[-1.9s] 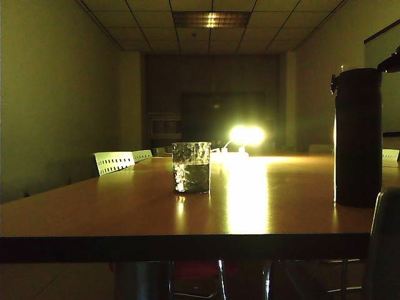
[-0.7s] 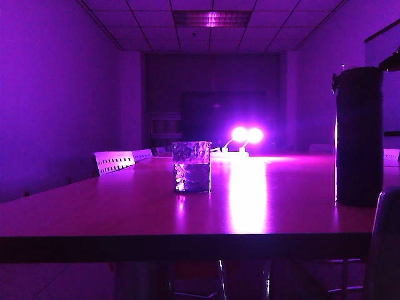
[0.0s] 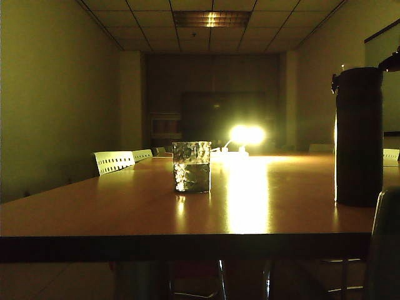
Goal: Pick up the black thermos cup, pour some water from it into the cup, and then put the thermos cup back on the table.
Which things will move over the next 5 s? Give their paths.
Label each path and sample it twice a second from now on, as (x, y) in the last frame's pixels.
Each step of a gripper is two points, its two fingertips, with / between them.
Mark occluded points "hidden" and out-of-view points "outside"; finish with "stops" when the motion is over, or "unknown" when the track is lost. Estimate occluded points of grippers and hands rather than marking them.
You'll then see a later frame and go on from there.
black thermos: (358, 136) (358, 136) (358, 136) (358, 136) (358, 136) (352, 136) (341, 135) (303, 98) (268, 104) (252, 115) (249, 125)
robot's right gripper: outside (357, 77)/outside (342, 102)/(395, 108) (337, 120)/(391, 124) (328, 137)/(380, 142) (327, 135)/(369, 139) (319, 132)/(354, 135) (287, 95)/(316, 94) (252, 101)/(277, 96) (227, 123)/(249, 113) (235, 135)/(253, 120)

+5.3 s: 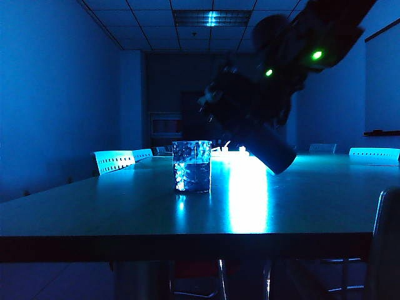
black thermos: (248, 129) (247, 136) (247, 138) (246, 136) (247, 131) (248, 128) (248, 124) (247, 120) stops
robot's right gripper: (235, 141)/(250, 123) (234, 144)/(246, 124) (236, 153)/(245, 131) (236, 152)/(245, 130) (239, 149)/(244, 125) (242, 147)/(243, 122) (242, 144)/(242, 119) (243, 141)/(241, 116) stops

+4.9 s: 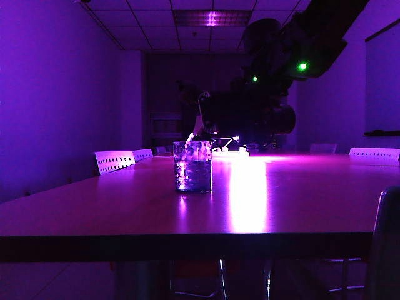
black thermos: (246, 118) (245, 117) (245, 117) (245, 117) (246, 117) (246, 117) (245, 126) (263, 97) (278, 77) (282, 82) (278, 96)
robot's right gripper: (243, 139)/(239, 114) (243, 139)/(239, 114) (243, 139)/(239, 114) (243, 139)/(239, 114) (243, 139)/(239, 114) (243, 139)/(239, 114) (236, 145)/(242, 121) (232, 110)/(248, 93) (263, 77)/(284, 78) (263, 89)/(285, 95) (261, 89)/(282, 96)

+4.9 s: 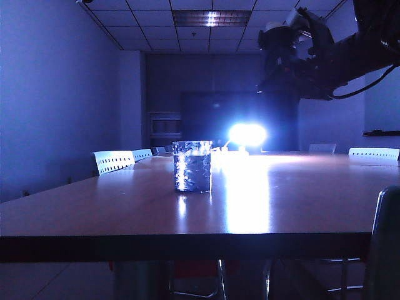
black thermos: (279, 88) (275, 119) (271, 135) (272, 135) (272, 136) (271, 136) (271, 136) (265, 136) (288, 136) (298, 136) (299, 136)
robot's right gripper: (261, 88)/(283, 94) (255, 117)/(275, 122) (252, 135)/(272, 138) (248, 131)/(275, 135) (259, 124)/(285, 131) (266, 112)/(292, 121) (262, 117)/(287, 120) (257, 128)/(274, 129) (280, 124)/(298, 128) (292, 126)/(310, 130) (294, 127)/(312, 130)

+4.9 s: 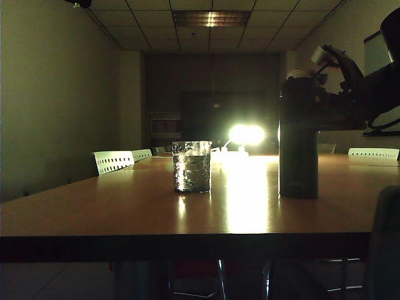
black thermos: (299, 136) (299, 136) (299, 136) (299, 136) (299, 136) (314, 127) (351, 112) (352, 132) (350, 135) stops
robot's right gripper: (294, 127)/(312, 130) (289, 128)/(317, 132) (289, 123)/(316, 126) (285, 121)/(312, 123) (276, 125)/(303, 128) (283, 125)/(303, 127) (342, 101)/(363, 105) (334, 121)/(354, 123) (329, 125)/(354, 128) (338, 119)/(366, 127) (352, 88)/(381, 101)

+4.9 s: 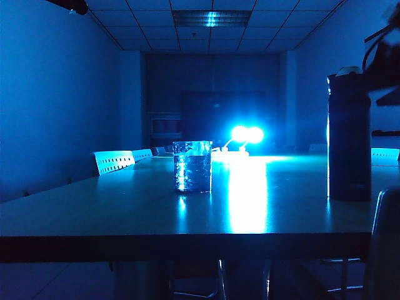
robot's left gripper: (85, 12)/(85, 12) outside outside (81, 44)/(81, 44) (52, 59)/(52, 59) outside outside outside stops
robot's right gripper: (350, 91)/(379, 103) (383, 53)/(390, 59) outside outside outside outside outside outside outside outside outside

